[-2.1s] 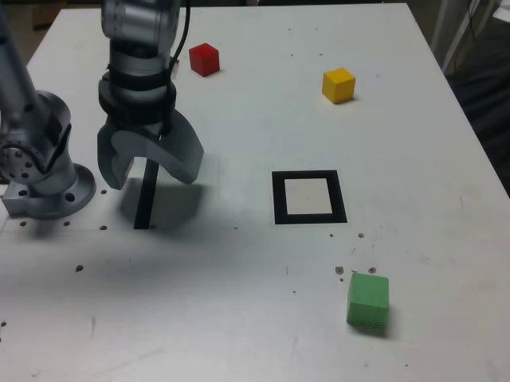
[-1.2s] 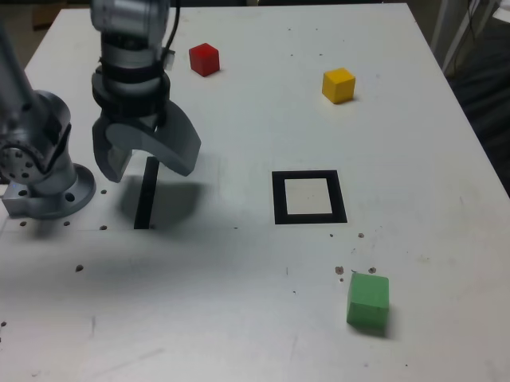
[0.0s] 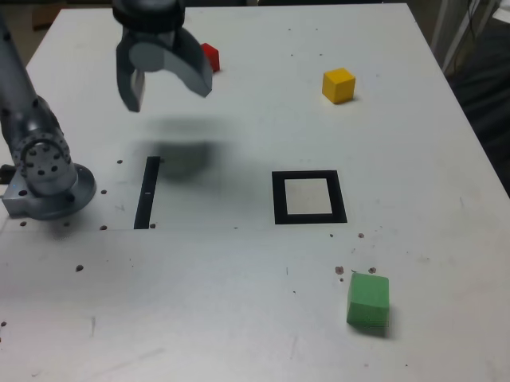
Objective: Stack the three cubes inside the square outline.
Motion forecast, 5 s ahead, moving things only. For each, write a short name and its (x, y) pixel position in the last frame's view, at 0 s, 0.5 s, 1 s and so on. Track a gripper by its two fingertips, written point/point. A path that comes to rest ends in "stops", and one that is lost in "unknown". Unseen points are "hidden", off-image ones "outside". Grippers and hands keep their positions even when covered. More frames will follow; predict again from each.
red cube: (204, 60) (204, 60) (204, 60) (204, 60) (204, 60) (204, 60) (204, 60) (205, 60) (205, 61) (218, 61) (239, 76)
gripper: (207, 114)/(141, 105) (224, 87)/(163, 81) (226, 69)/(168, 67) (226, 51)/(173, 50) (229, 43)/(180, 46) (227, 50)/(183, 53) (224, 68)/(188, 68) (205, 69)/(193, 70) (207, 69)/(195, 70) (220, 69)/(207, 69) (242, 83)/(227, 83)

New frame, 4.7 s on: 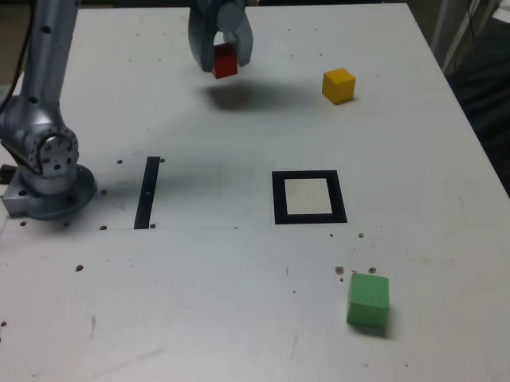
red cube: (224, 60) (249, 86) (272, 119) (292, 153) (303, 176) (305, 185) (306, 187) stops
gripper: (227, 70)/(214, 70) (252, 96)/(236, 95) (274, 125)/(257, 123) (294, 162)/(276, 160) (305, 190)/(287, 187) (351, 200)/(285, 187) (346, 180)/(280, 169) (355, 124)/(291, 118) (362, 89)/(304, 88) (365, 84)/(314, 85) (365, 98)/(324, 100)

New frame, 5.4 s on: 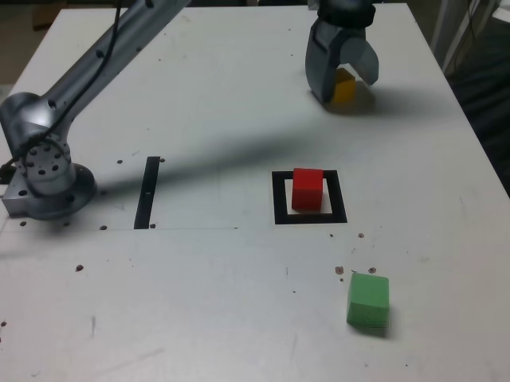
yellow cube: (339, 86) (339, 86) (329, 85) (316, 91) (307, 124) (308, 151) (309, 164) (309, 169) stops
gripper: (342, 98)/(329, 99) (342, 98)/(330, 99) (334, 90)/(320, 90) (322, 102)/(306, 101) (311, 138)/(293, 136) (314, 165)/(295, 164) (318, 180)/(296, 177) (359, 187)/(290, 178) (353, 162)/(280, 157) (353, 145)/(273, 138) (378, 193)/(290, 183)

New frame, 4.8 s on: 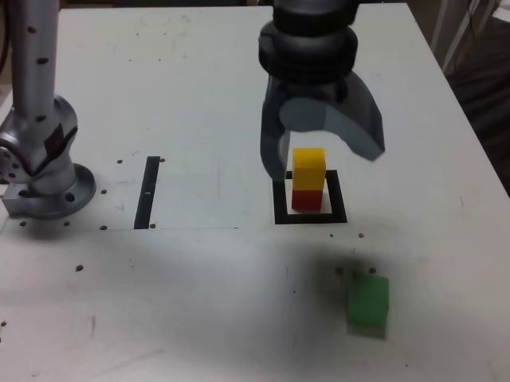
green cube: (368, 300) (368, 300) (368, 300) (368, 300) (367, 300) (363, 296) (352, 259) (327, 182) (317, 147) (307, 111) (312, 130)
gripper: (371, 176)/(285, 166) (386, 229)/(298, 213) (411, 298)/(324, 276) (406, 324)/(330, 301) (364, 322)/(338, 315) (361, 319)/(341, 313) (357, 280)/(337, 275) (332, 192)/(311, 189) (315, 137)/(295, 135) (313, 127)/(294, 124) (318, 145)/(299, 142)

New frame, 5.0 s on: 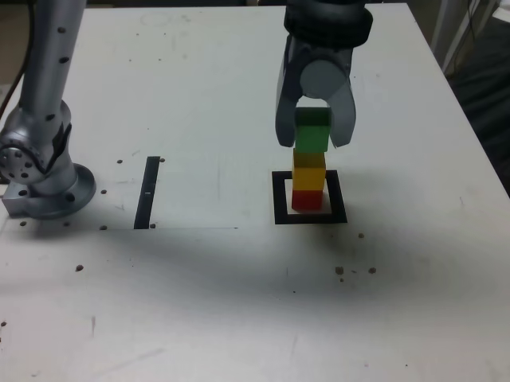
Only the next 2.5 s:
green cube: (312, 130) (314, 142) stops
gripper: (318, 145)/(299, 142) (341, 161)/(300, 154) (363, 163)/(288, 150) (333, 126)/(254, 119) (259, 142)/(183, 135) (206, 179)/(134, 171)

